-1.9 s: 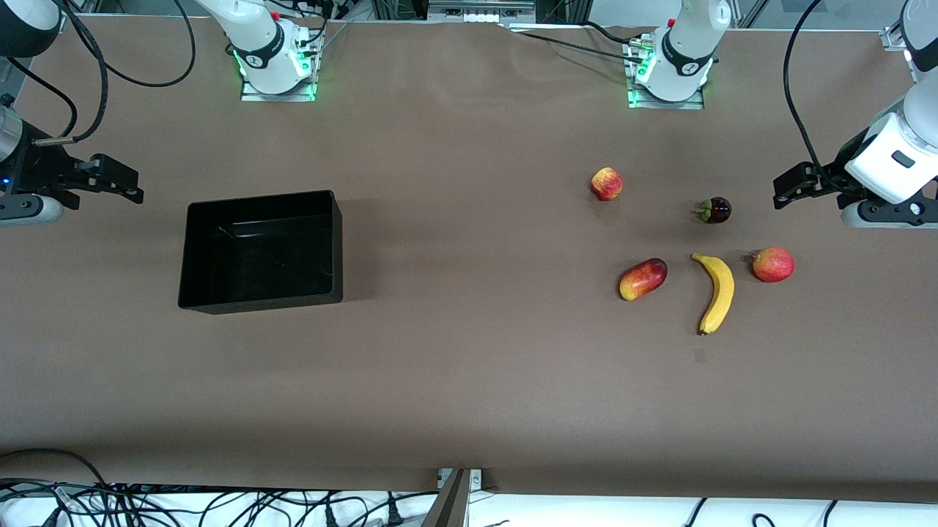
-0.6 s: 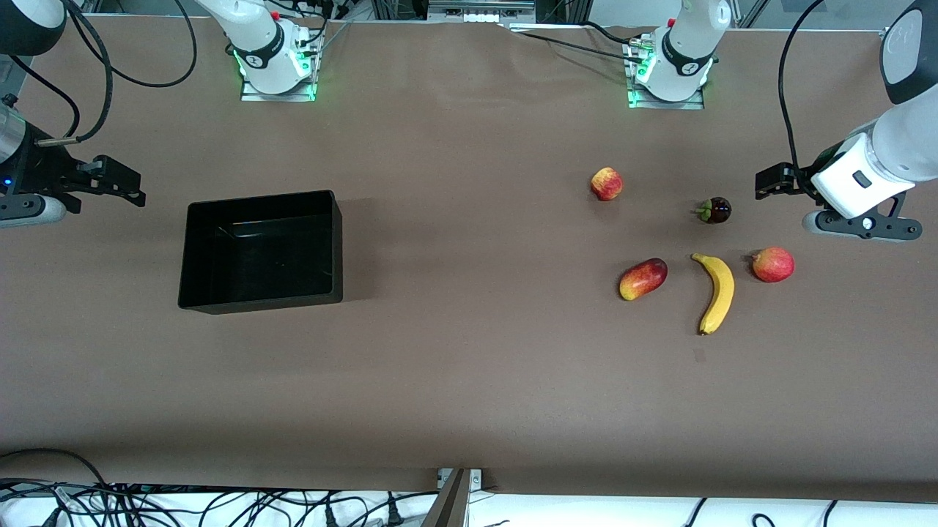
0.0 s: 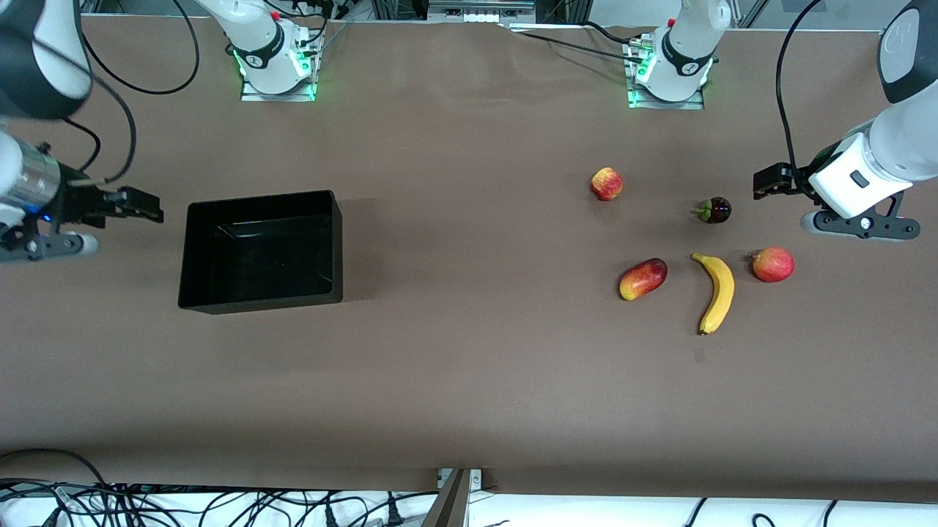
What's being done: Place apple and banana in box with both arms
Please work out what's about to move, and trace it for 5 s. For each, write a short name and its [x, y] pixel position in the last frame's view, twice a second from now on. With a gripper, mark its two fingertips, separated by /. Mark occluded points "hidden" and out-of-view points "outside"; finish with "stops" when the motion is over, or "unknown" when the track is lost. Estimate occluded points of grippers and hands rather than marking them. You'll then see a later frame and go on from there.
black box: [261, 252] [261, 252] [261, 252] [262, 253] [263, 254] [325, 271] [429, 265] [481, 251] [485, 258] stops
robot's left gripper: [757, 194]/[812, 200] [756, 194]/[812, 200] [756, 194]/[812, 200] [756, 193]/[812, 199] [754, 193]/[809, 198] [753, 193]/[809, 198] [753, 193]/[809, 198] [754, 194]/[808, 200] [737, 231]/[787, 236] [725, 260]/[771, 269] [668, 221]/[710, 229]
robot's right gripper: [105, 221]/[158, 217] [140, 259]/[185, 255] [173, 255]/[203, 254] [184, 249]/[200, 248] [188, 251]/[191, 250] [234, 273]/[236, 273] [354, 255]/[356, 254] [411, 237]/[413, 237] [411, 246]/[413, 246] [407, 253]/[424, 253] [335, 268]/[381, 263]

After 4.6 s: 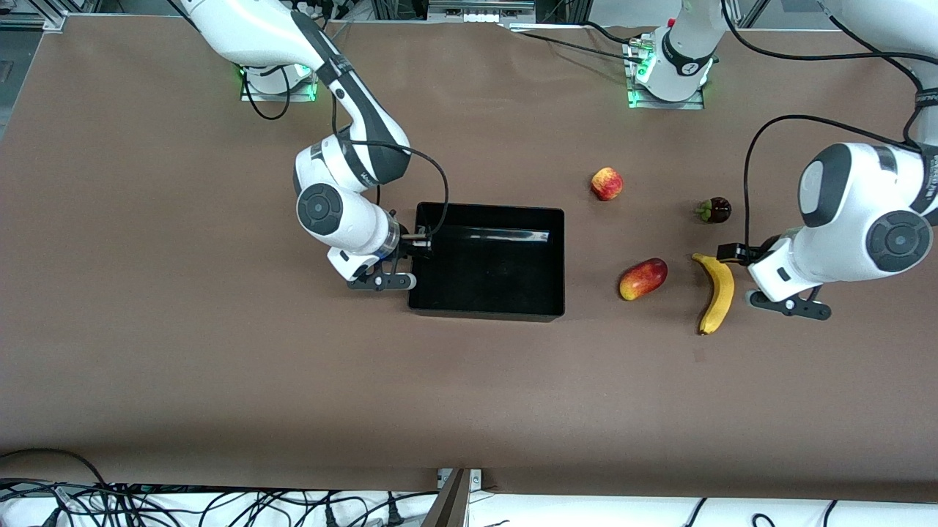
red-yellow apple: [607, 183] [607, 183] [607, 183] [607, 183] [609, 189] [623, 208] hidden hidden hidden hidden [539, 244]
robot's left gripper: [723, 258]/[768, 266] [658, 217]/[699, 224] [607, 185]/[646, 180] [590, 182]/[625, 173] [587, 189]/[616, 181] [609, 208]/[638, 203] [578, 232]/[614, 233] [512, 240]/[545, 243] [509, 242]/[540, 247] [508, 248]/[545, 253] [550, 258]/[593, 259]
robot's right gripper: [405, 255]/[424, 254] [325, 268]/[371, 262] [211, 223]/[262, 214] [130, 214]/[185, 206] [101, 175]/[159, 168] [100, 175]/[158, 169] [88, 177]/[148, 171] stops

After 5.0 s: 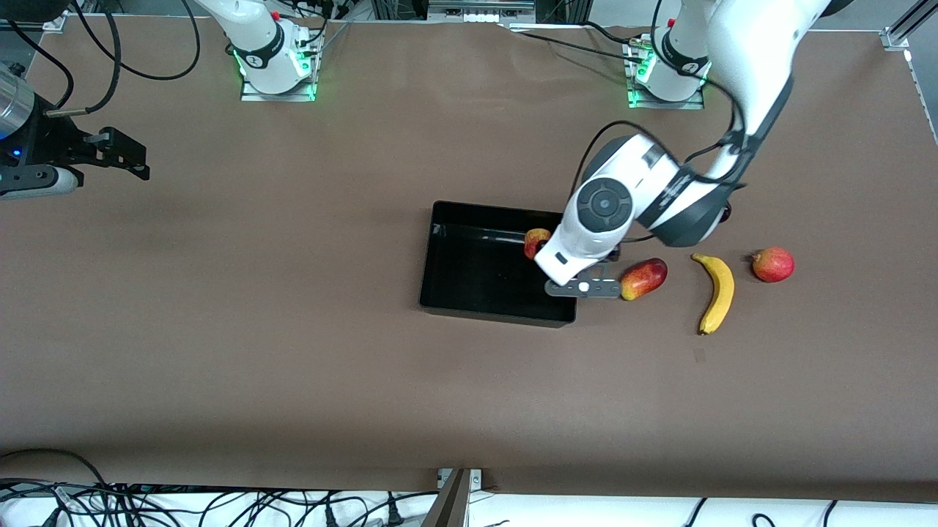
yellow banana: [717, 293] [717, 293] [717, 293] [717, 293] [718, 294] [692, 290] [620, 279] [542, 264] [487, 254] [478, 256] [476, 256]
robot's left gripper: [550, 258]/[593, 259] [655, 282]/[702, 291] [694, 288]/[734, 304] [710, 303]/[747, 322] [704, 299]/[729, 311] [714, 310]/[728, 317] [653, 305]/[668, 314] [514, 259]/[529, 264] [482, 263]/[496, 269] [472, 263]/[485, 268] [477, 282]/[514, 295]

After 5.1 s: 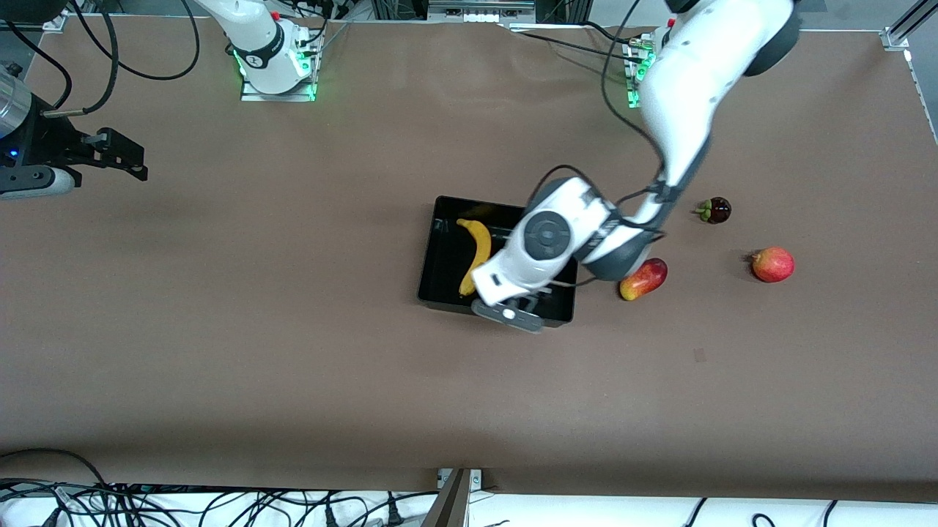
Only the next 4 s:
robot's left gripper: [490, 286]/[529, 299] [614, 283]/[666, 286] [717, 247]/[778, 247] [770, 232]/[831, 236] [772, 209]/[832, 211] stops

